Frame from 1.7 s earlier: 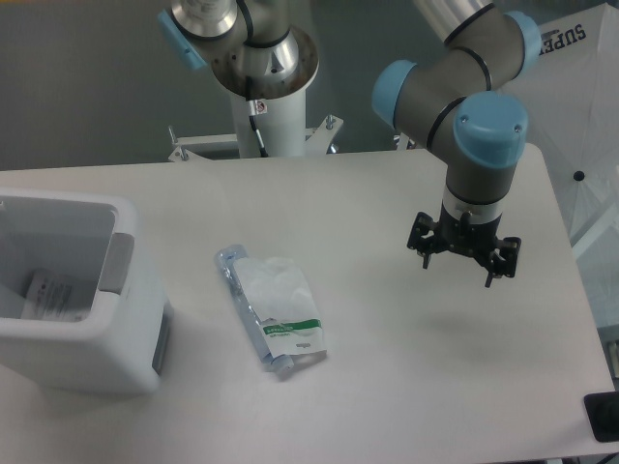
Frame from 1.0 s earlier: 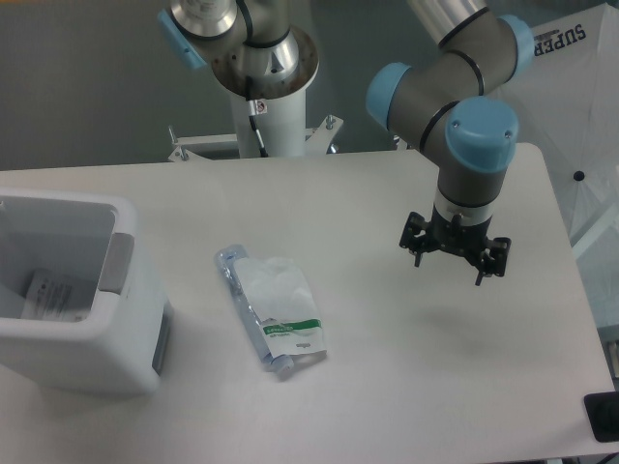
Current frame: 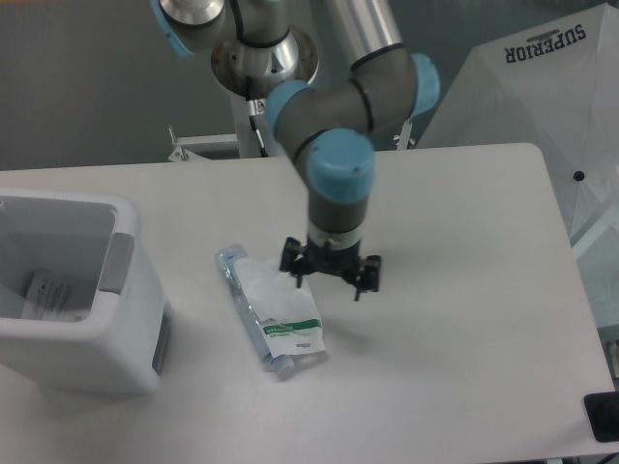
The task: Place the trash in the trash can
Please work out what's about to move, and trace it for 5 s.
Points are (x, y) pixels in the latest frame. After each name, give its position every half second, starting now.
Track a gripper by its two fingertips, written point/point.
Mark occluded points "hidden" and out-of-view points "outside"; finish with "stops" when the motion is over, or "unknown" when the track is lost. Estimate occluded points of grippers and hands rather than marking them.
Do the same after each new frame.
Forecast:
white wrapper with green stripe: (280, 305) (280, 305) (280, 305) (280, 308) (280, 312) (280, 316) (272, 325) (250, 336) (233, 318) (169, 280) (73, 232)
gripper: (353, 296)/(299, 285) (298, 307)/(244, 302) (283, 312)/(231, 309) (273, 312)/(233, 309) (266, 313)/(235, 311) (259, 313)/(242, 312) (253, 311)/(253, 311) (261, 303)/(261, 303) (233, 268)/(233, 268) (168, 212)/(168, 212) (69, 169)/(69, 169)

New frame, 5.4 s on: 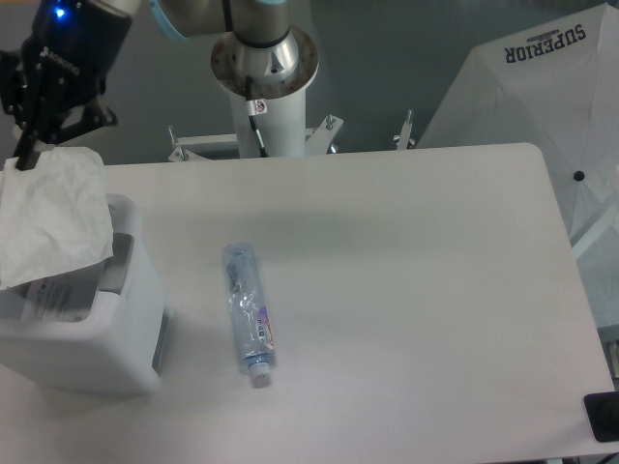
white wrapper with green stripe: (50, 218) (48, 218) (31, 198) (33, 229) (47, 249) (56, 253) hidden hidden hidden hidden hidden
gripper: (16, 163)/(16, 163) (3, 166)/(2, 165) outside outside (73, 220)/(4, 175) (207, 236)/(130, 203) (299, 290)/(230, 272) (334, 327)/(274, 322) (325, 358)/(269, 357) (317, 368)/(262, 368) (291, 372)/(237, 369)

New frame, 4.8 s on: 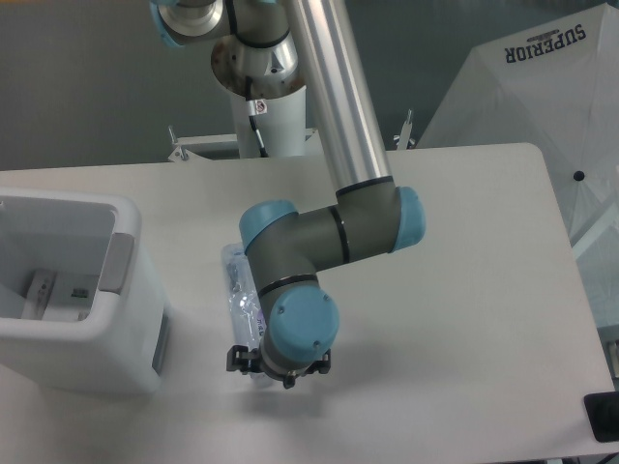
clear plastic bottle: (249, 312) hidden hidden hidden (245, 329) (189, 312) (75, 271) (26, 256) (25, 265) (33, 265) (42, 266)
gripper: (298, 371)/(244, 369) (279, 371)/(243, 369) (256, 369)/(256, 369) (259, 365)/(259, 365) (259, 376)/(259, 376) (188, 340)/(188, 340) (34, 277)/(34, 277) outside outside (24, 307)/outside (87, 308)/(11, 263)

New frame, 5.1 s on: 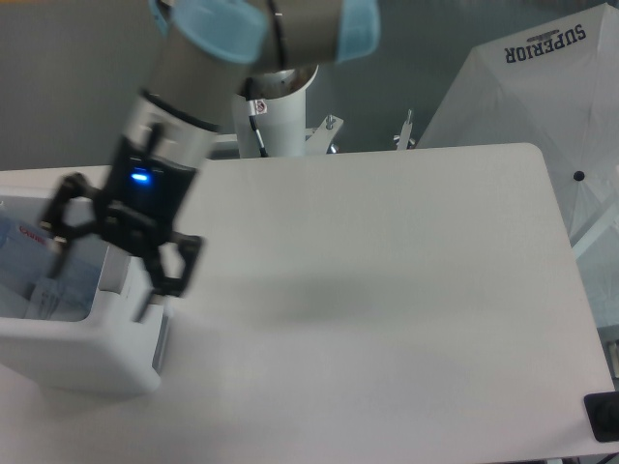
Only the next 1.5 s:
gripper: (128, 314)/(51, 273) (331, 324)/(256, 313) (420, 299)/(357, 287) (475, 279)/(417, 260)

